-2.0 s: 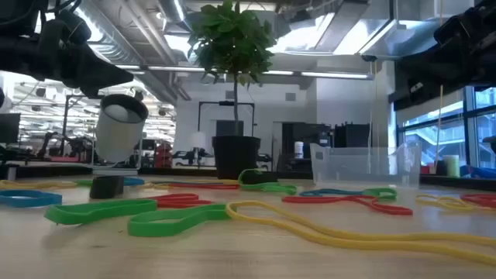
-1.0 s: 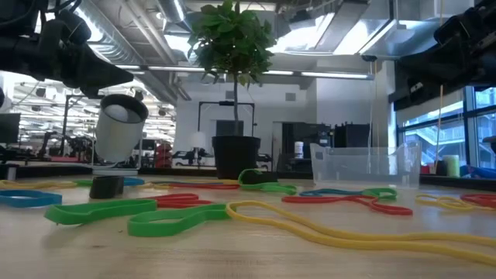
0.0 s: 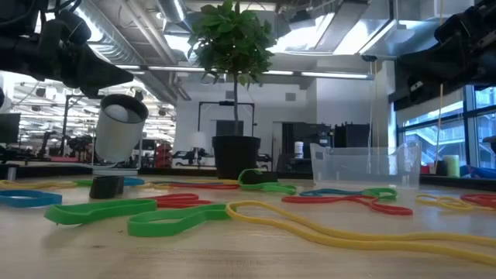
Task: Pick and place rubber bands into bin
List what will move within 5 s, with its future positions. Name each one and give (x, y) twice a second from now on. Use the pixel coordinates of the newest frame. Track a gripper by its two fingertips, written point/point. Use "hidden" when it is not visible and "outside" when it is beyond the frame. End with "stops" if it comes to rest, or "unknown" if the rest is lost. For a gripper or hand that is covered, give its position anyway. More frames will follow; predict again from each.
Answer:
red rubber band: (349, 202) (349, 202) (349, 202) (349, 202) (349, 202) (349, 202) (353, 177) (359, 135) (366, 92) (360, 128) (365, 161)
robot's right gripper: (399, 60)/(397, 62) (383, 23)/(383, 23) (344, 36)/(344, 36) (334, 60)/(334, 63) (345, 148)/(344, 149) (343, 193)/(342, 192) (352, 210)/(352, 209) (342, 80)/(342, 80) (359, 51)/(359, 51) (358, 111)/(358, 111) (362, 163)/(362, 163)

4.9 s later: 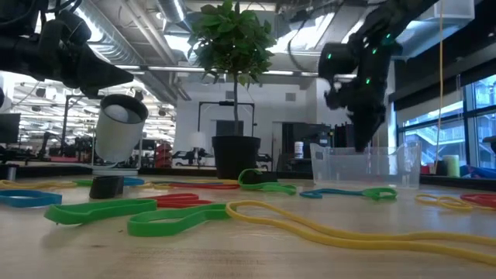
red rubber band: (364, 158) (367, 173) (367, 176) (366, 180) stops
wide black rubber band: (107, 187) (107, 187) (107, 187) (107, 187) (107, 187) (107, 187) (107, 187) (107, 187) (107, 187) (107, 187) (124, 168)
robot's left gripper: (132, 79)/(132, 79) (132, 79)/(132, 79) (132, 79)/(132, 79) (132, 79)/(132, 79) (132, 79)/(132, 79) (133, 80)/(133, 79) (135, 73)/(135, 73) (143, 38)/(143, 38) (179, 43)/(179, 43) (166, 98)/(171, 92) (108, 169)/(125, 170)
robot's right gripper: (360, 157)/(360, 157) (356, 166)/(356, 166) (357, 166)/(357, 166) (359, 165)/(360, 165) (355, 165)/(369, 166) (345, 117)/(358, 122) (336, 82)/(343, 89) (359, 53)/(358, 60) (427, 50)/(426, 51) (440, 71)/(440, 72) (435, 49)/(435, 50)

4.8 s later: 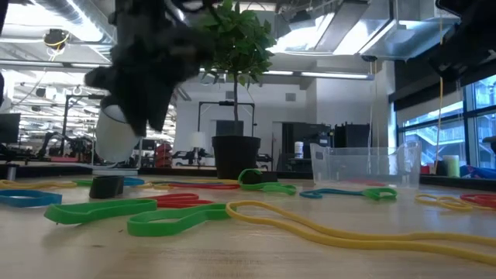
wide black rubber band: (107, 187) (150, 141) (193, 94) (268, 66) (333, 109) (359, 145) (365, 157) (360, 177) stops
robot's left gripper: (137, 143)/(151, 140) (94, 199)/(110, 202) (164, 120)/(165, 120) (288, 46)/(289, 46) (347, 120)/(348, 120) (371, 146)/(371, 146) (369, 142)/(377, 140) (353, 101)/(357, 100) (304, 59)/(304, 59) (202, 60)/(202, 60) (140, 58)/(140, 58)
robot's right gripper: (435, 57)/(434, 57) (435, 47)/(435, 48) (437, 47)/(436, 48) (430, 49)/(430, 50) (424, 50)/(424, 51) (421, 52)/(420, 53) (421, 53)/(420, 54) (422, 55)/(421, 56) (422, 54)/(422, 54) (416, 63)/(416, 63) (337, 55)/(337, 55)

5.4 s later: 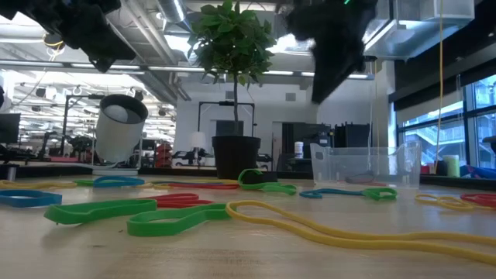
blue rubber band: (332, 193) (332, 193) (332, 193) (330, 192) (340, 93) (370, 98) (370, 145) (367, 177) stops
robot's left gripper: (133, 56)/(133, 56) (133, 56)/(133, 56) (133, 57)/(133, 56) (133, 56)/(133, 56) (135, 55)/(135, 55) (142, 52)/(142, 52) (143, 51)/(143, 51) (144, 52)/(144, 52) (148, 59)/(147, 57) (138, 95)/(136, 92) (102, 119)/(104, 116)
robot's right gripper: (314, 110)/(316, 110) (336, 170)/(340, 169) (338, 190)/(340, 188) (342, 191)/(342, 191) (338, 84)/(338, 84) (369, 98)/(369, 98) (371, 155)/(372, 155) (370, 146)/(376, 145) (355, 80)/(356, 80) (379, 92)/(380, 92) (408, 128)/(408, 128)

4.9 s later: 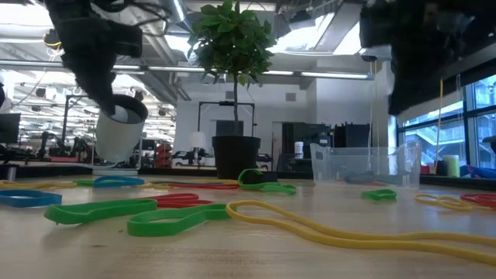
yellow rubber band: (36, 184) (36, 184) (36, 184) (52, 167) (140, 81) (264, 28) (334, 63) (355, 140) (345, 173) (343, 179) (343, 179)
robot's left gripper: (108, 116)/(108, 112) (68, 137)/(72, 135) (31, 175)/(39, 180) (44, 177)/(45, 178) (162, 62)/(162, 62) (285, 13)/(285, 13) (350, 67)/(350, 67) (357, 131)/(360, 131) (334, 96)/(341, 95) (253, 67)/(253, 67) (202, 63)/(202, 63)
robot's right gripper: (397, 118)/(397, 118) (433, 118)/(433, 118) (431, 89)/(431, 89) (431, 88)/(431, 88) (487, 111)/(487, 111) (483, 110)/(483, 110) (465, 110)/(465, 110) (451, 107)/(451, 107) (452, 107)/(452, 108) (446, 107)/(446, 107) (418, 79)/(418, 79)

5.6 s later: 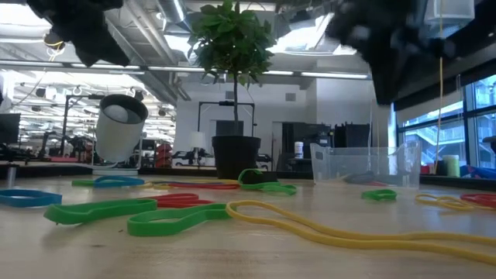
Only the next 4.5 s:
green rubber band: (379, 195) (373, 162) (367, 130) (361, 98) (368, 125) (376, 152) (383, 179) stops
robot's left gripper: (126, 63)/(126, 63) (118, 57)/(118, 57) (111, 55)/(111, 55) (117, 56)/(117, 56) (127, 56)/(127, 56) (139, 51)/(139, 51) (142, 57)/(142, 57) (143, 65)/(141, 62) (141, 136)/(142, 132) (131, 169)/(131, 168)
robot's right gripper: (387, 112)/(390, 112) (388, 181)/(401, 178) (399, 205)/(401, 204) (369, 91)/(369, 91) (388, 125)/(388, 125) (392, 141)/(397, 140) (362, 113)/(367, 114) (357, 82)/(357, 82) (362, 79)/(362, 79) (362, 79)/(362, 80)

